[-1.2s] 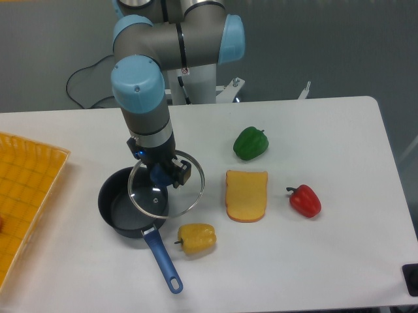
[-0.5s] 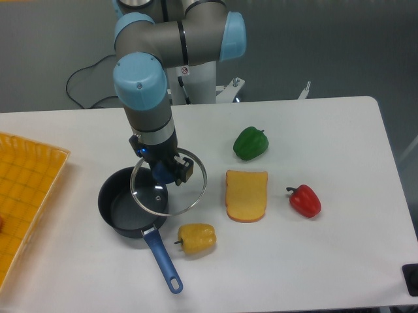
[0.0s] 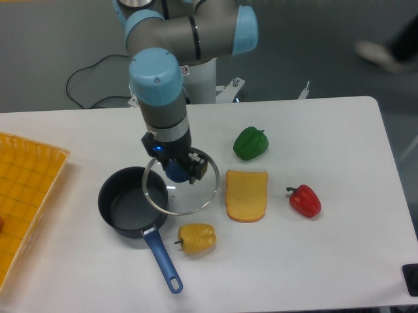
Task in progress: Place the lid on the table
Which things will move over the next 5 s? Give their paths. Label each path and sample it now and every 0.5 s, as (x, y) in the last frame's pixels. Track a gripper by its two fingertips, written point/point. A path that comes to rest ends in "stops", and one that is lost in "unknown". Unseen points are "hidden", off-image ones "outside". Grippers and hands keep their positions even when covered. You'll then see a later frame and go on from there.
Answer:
glass lid with blue knob: (181, 181) (208, 186) (221, 188) (213, 184) (203, 176) (200, 168) (197, 164) (195, 162) stops
gripper: (189, 179)/(170, 169) (219, 183)/(197, 175) (239, 186)/(217, 182) (224, 180)/(204, 174) (211, 175)/(194, 166) (209, 169)/(194, 157) (203, 166)/(188, 154) (201, 164)/(187, 152) (201, 165)/(186, 153) stops

